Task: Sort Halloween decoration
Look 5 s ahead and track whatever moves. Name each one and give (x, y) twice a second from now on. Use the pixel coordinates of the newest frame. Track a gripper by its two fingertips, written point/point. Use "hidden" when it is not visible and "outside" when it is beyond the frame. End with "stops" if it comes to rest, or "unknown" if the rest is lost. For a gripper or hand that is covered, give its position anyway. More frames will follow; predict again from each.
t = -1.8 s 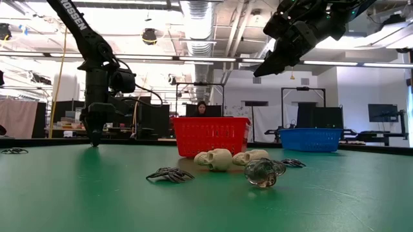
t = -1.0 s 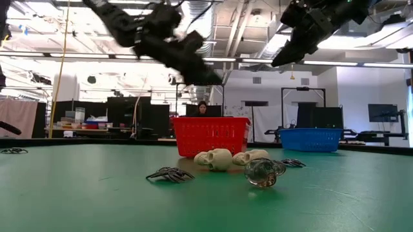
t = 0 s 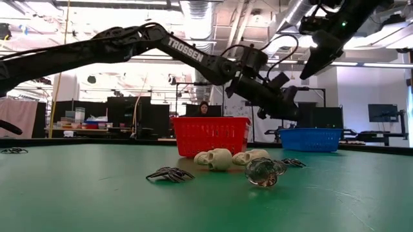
robot's left gripper: (299, 117)/(304, 116) (241, 84)/(245, 83) (197, 59)/(196, 56) (167, 49)/(167, 46) (165, 30)/(162, 24) (161, 48)/(157, 44) (133, 52)/(128, 48) (127, 49)/(122, 45) (127, 54)/(123, 50) (125, 61)/(122, 58) (124, 65)/(120, 62)
robot's right gripper: (301, 78)/(302, 79) (315, 84)/(316, 86) (353, 57)/(345, 67) (311, 42)/(295, 53) (261, 88)/(239, 103) (250, 163)/(238, 162) (253, 167)/(246, 165) (178, 6)/(176, 17) outside outside outside

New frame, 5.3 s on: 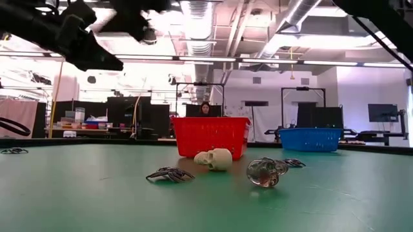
black toy spider: (14, 151) (14, 151) (14, 151) (15, 151) (15, 151) (16, 151) (43, 142) (110, 120) (193, 82) (206, 84) (212, 89)
robot's left gripper: (123, 67)/(123, 65) (104, 77)/(104, 74) (48, 121)/(43, 117) (29, 134)/(11, 133) (15, 152)/outside (17, 152)/outside (18, 151)/(7, 153) (82, 131)/(74, 132) (195, 81)/(192, 80) (217, 92)/(216, 91) (211, 88)/(213, 90)
robot's right gripper: outside/(86, 30) (283, 20)/(267, 39) (301, 36)/(288, 46) (317, 57)/(307, 61) (319, 46)/(309, 51) (317, 42)/(306, 47) (317, 42)/(307, 47) (317, 41)/(306, 47) (313, 35)/(304, 41) (302, 49)/(295, 54) (282, 66)/(278, 69)

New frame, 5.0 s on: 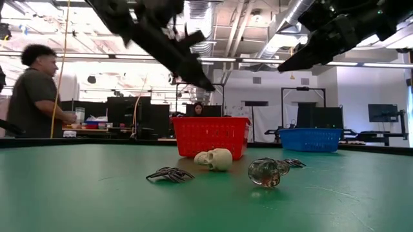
robot's left gripper: (211, 88)/(213, 90) (211, 123)/(217, 122) (209, 139)/(216, 139) (211, 143)/(218, 142) (211, 145)/(218, 143) (216, 144)/(223, 142) (215, 144)/(223, 142) (213, 144)/(222, 142) (219, 146)/(228, 143) stops
robot's right gripper: (282, 66)/(278, 69) (282, 68)/(278, 72) (290, 79)/(286, 82) (294, 83)/(290, 87) (294, 83)/(290, 87) (294, 83)/(290, 87) (294, 83)/(290, 87) (292, 78)/(288, 82) (291, 59)/(286, 66) (294, 45)/(287, 53) (294, 45)/(287, 54)

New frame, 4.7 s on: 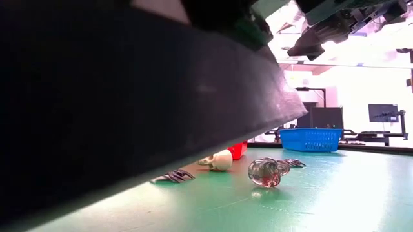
robot's left gripper: (218, 147)/(226, 143) (219, 147)/(224, 144) (220, 145)/(225, 142) (243, 124)/(248, 120) (292, 112)/(297, 109) (291, 124)/(298, 122) (262, 97)/(268, 99) (200, 56)/(203, 58) (166, 13)/(169, 12) (146, 4)/outside (143, 11)/(142, 5)
robot's right gripper: (294, 45)/(287, 54) (294, 45)/(287, 54) (294, 45)/(288, 54) (296, 48)/(289, 56) (295, 49)/(289, 57) (295, 50)/(288, 57) (301, 52)/(295, 60) (328, 62)/(318, 74) (356, 56)/(341, 73) (373, 70)/(362, 82) outside

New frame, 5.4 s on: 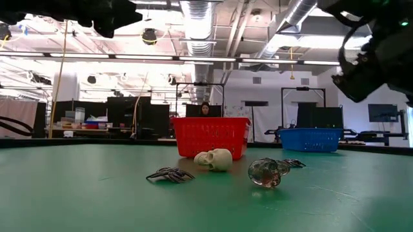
robot's left gripper: (142, 15)/(137, 8) (139, 19)/(130, 10) (139, 18)/(130, 8) (139, 19)/(130, 9) (139, 19)/(130, 10) (139, 19)/(130, 10) (139, 20)/(130, 11) (138, 22)/(129, 13) (138, 22)/(130, 14) (139, 26)/(131, 20) (138, 30)/(130, 23)
robot's right gripper: outside outside outside outside outside outside outside (273, 93)/(282, 111) (225, 89)/(230, 103) (214, 90)/(222, 102) (211, 137)/(222, 138)

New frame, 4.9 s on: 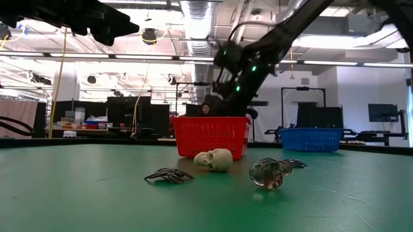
robot's left gripper: (139, 27)/(131, 20) (138, 32)/(129, 27) (139, 35)/(131, 29) (139, 35)/(131, 29) (139, 35)/(131, 29) (139, 35)/(131, 29) (139, 36)/(131, 31) (139, 35)/(131, 29) (139, 35)/(131, 28) (145, 34)/(135, 26) (139, 33)/(126, 21)
robot's right gripper: (210, 130)/(221, 132) (210, 140)/(221, 141) (208, 146)/(220, 148) (211, 149)/(223, 150) (212, 150)/(224, 150) (213, 142)/(220, 142) (194, 90)/(200, 96) (203, 98)/(212, 105) (222, 81)/(227, 98) (274, 93)/(277, 103) (288, 140)/(293, 139)

